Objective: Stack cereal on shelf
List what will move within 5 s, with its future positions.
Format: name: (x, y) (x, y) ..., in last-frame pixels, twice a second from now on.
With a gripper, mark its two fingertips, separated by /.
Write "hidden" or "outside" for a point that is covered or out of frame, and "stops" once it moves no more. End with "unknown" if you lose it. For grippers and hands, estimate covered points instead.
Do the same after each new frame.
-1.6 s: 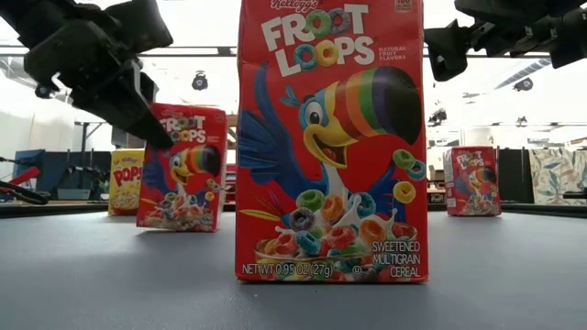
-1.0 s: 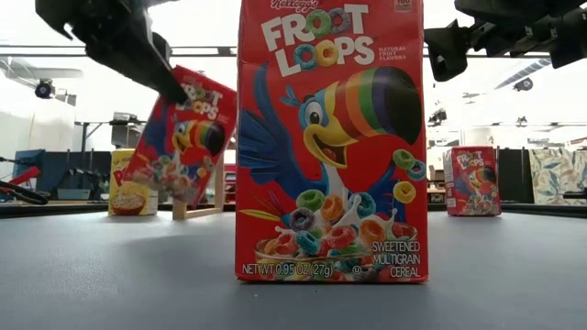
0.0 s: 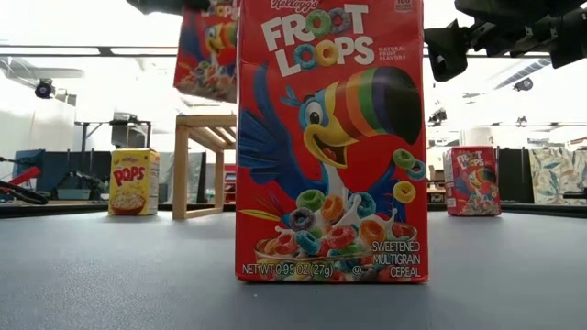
red Froot Loops cereal box: (213, 45) (227, 27) (239, 20) (246, 26) (249, 26) hidden hidden hidden hidden hidden hidden
robot's left gripper: (209, 16)/(206, 6) outside outside (234, 3)/outside outside (249, 9)/outside (256, 40)/(256, 34) (261, 53)/(261, 48) (292, 74)/(290, 68) (289, 87)/(287, 82) (292, 94)/(290, 89)
robot's right gripper: (454, 10)/(426, 35) (454, 10)/(426, 35) (454, 10)/(426, 35) (454, 10)/(426, 35) (454, 10)/(426, 35) (454, 10)/(426, 35) (456, 16)/(428, 42) (433, 10)/(413, 27) outside/(411, 7) (433, 6)/(412, 21) (429, 11)/(410, 25)

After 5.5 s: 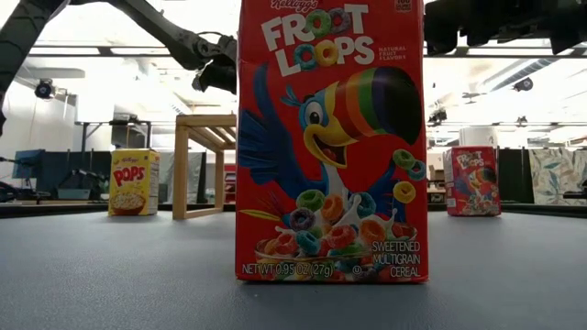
robot's left gripper: (291, 96)/(290, 90) (289, 92)/(287, 82) (263, 63)/(260, 51) (238, 66)/(236, 50) (235, 47)/(233, 27) (248, 51)/(245, 25) (282, 31)/(279, 1) (281, 24)/outside (291, 36)/(287, 4) (291, 40)/(288, 3) (292, 48)/(290, 9)
robot's right gripper: (427, 13)/(409, 26) (427, 14)/(409, 26) (427, 16)/(409, 28) (421, 11)/(406, 23) (423, 14)/(407, 31) (442, 25)/(421, 48) (456, 22)/(432, 47) (456, 23)/(432, 48) (454, 29)/(431, 54) (453, 41)/(432, 64) (457, 49)/(435, 72)

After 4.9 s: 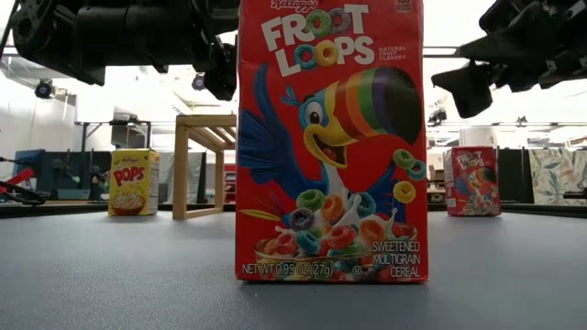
robot's left gripper: (291, 50)/(288, 13) (301, 19)/outside outside outside outside outside (314, 15)/outside (314, 39)/outside (296, 67)/outside (258, 124)/(260, 48) (276, 122)/(283, 51)
robot's right gripper: (458, 54)/(437, 77) (453, 30)/(432, 55) (458, 28)/(434, 54) (458, 36)/(435, 62) (457, 38)/(434, 64) (458, 38)/(435, 64) (458, 40)/(435, 66) stops

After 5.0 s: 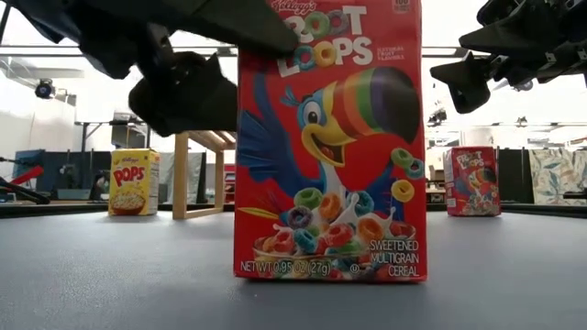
red Froot Loops cereal box: (330, 135) (330, 136) (326, 54) (318, 8) (302, 41) (297, 64) (299, 73) (302, 83) (305, 93) (302, 92) (300, 92)
robot's left gripper: (276, 122)/(283, 51) (302, 150)/(310, 111) (313, 72)/(317, 31) (292, 12)/outside (295, 48)/(296, 38) (291, 70)/(292, 62) (293, 77)/(295, 71) (306, 91)/(306, 86) (300, 99)/(300, 93) stops

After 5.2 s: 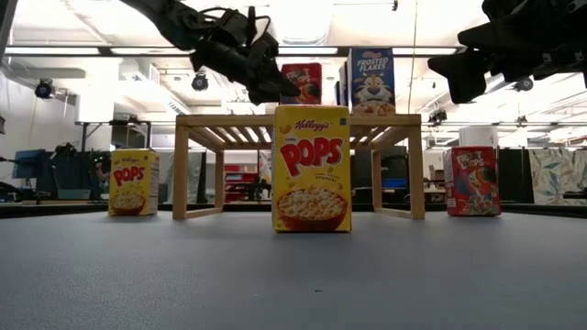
robot's left gripper: (296, 99)/(297, 93) (293, 100)/(295, 93) (284, 97)/(285, 87) (249, 60)/(250, 50) (224, 61)/(223, 48) (223, 19)/outside (249, 1)/outside outside (246, 9)/outside (247, 18)/outside (247, 20)/outside
robot's right gripper: (457, 41)/(433, 62) (457, 41)/(433, 61) (457, 41)/(433, 61) (457, 40)/(433, 60) (455, 32)/(432, 53) (455, 30)/(431, 49) (439, 14)/(420, 34) (450, 29)/(432, 49) (465, 41)/(447, 61) (483, 32)/(458, 55) (488, 27)/(464, 52)

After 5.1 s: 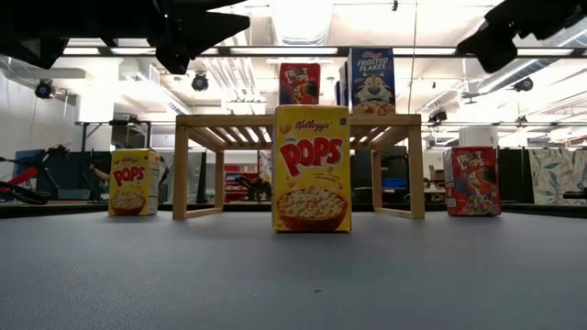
robot's right gripper: (486, 24)/(464, 48) (504, 44)/(486, 66) (513, 70)/(497, 85) (499, 82)/(492, 90) (483, 102)/(482, 101) (474, 124)/(470, 119) (466, 132)/(464, 128) (464, 154)/(463, 150) (464, 153)/(464, 150) (469, 152)/(470, 150) (472, 152)/(473, 150)

